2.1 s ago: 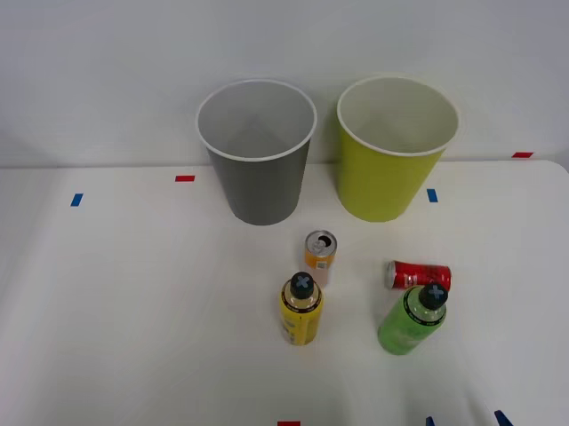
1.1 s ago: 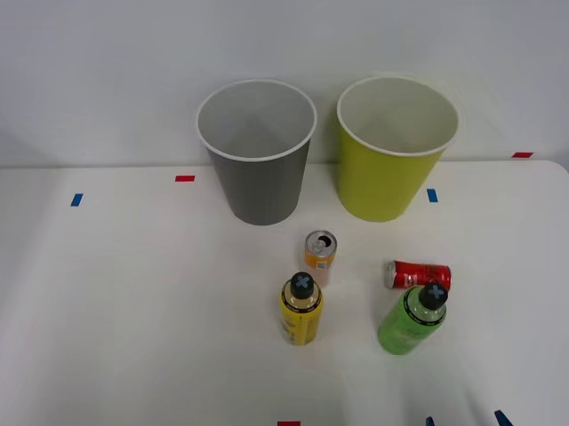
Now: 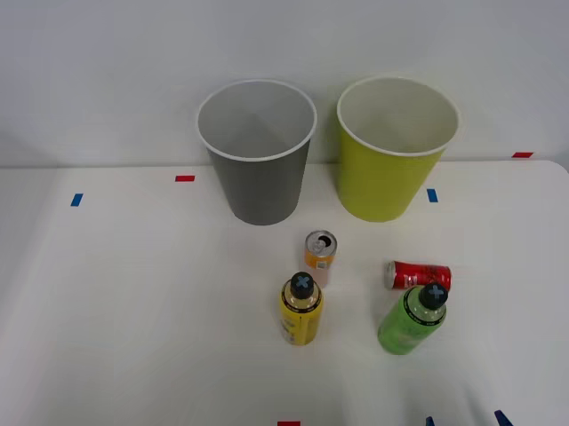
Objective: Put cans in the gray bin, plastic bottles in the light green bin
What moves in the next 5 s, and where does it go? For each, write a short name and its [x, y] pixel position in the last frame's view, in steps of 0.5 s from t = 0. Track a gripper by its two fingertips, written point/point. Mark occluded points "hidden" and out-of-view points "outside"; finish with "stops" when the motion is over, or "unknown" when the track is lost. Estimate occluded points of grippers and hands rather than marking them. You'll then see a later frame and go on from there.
robot's right gripper: [433, 422]/[496, 416] [433, 422]/[496, 416] [433, 422]/[496, 416] [429, 424]/[489, 421] [419, 395]/[478, 387] [419, 379]/[482, 368] [412, 361]/[479, 345] [396, 333]/[458, 313] [381, 326]/[440, 304] [376, 310]/[434, 291] [372, 297]/[431, 280]

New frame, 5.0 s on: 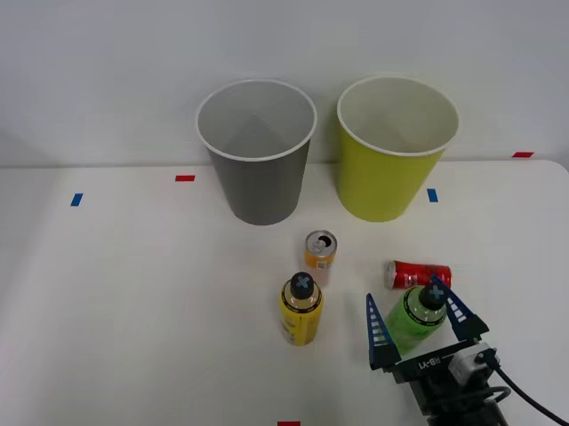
green plastic bottle: [413, 320] [410, 317] [408, 313] [432, 317] [463, 293] [482, 243] [489, 183] [496, 124] [487, 82] [472, 59] [457, 54]
robot's right gripper: [372, 297]/[431, 280] [377, 295]/[426, 281] [397, 288]/[409, 285] [420, 295]/[433, 292] [444, 261]/[458, 259] [481, 197]/[493, 198] [507, 149]/[518, 152] [501, 74]/[509, 79] [483, 33]/[492, 39] [469, 12]/[477, 19] [445, 17]/[456, 22]

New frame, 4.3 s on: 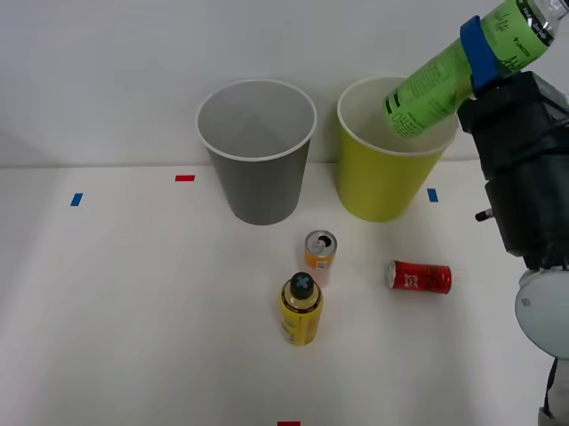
green plastic bottle: [477, 61] [462, 55] [447, 50] [431, 49] [397, 122] [379, 162] [373, 162] stops
robot's right gripper: [476, 18]/[485, 24] [457, 8]/[467, 14] [424, 27]/[434, 31] [429, 18]/[442, 20] [408, 14]/[450, 23] [408, 7]/[452, 19] [414, 18]/[461, 30] [458, 69]/[509, 79] [473, 167]/[527, 174] [480, 233]/[538, 235] [470, 271]/[530, 268]

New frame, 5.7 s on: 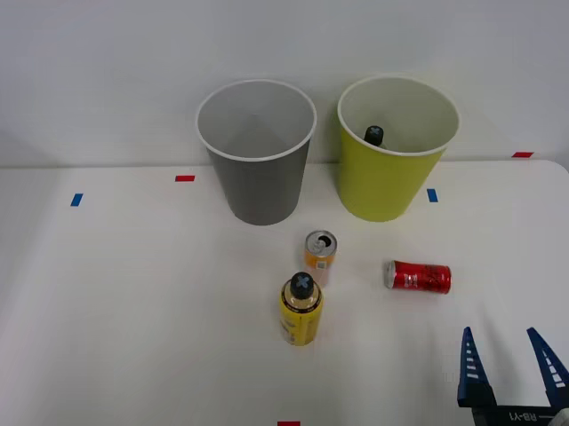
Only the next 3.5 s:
robot's right gripper: [471, 331]/[528, 332] [451, 373]/[507, 368] [441, 397]/[496, 395] [426, 408]/[490, 402] [430, 410]/[496, 402] stops

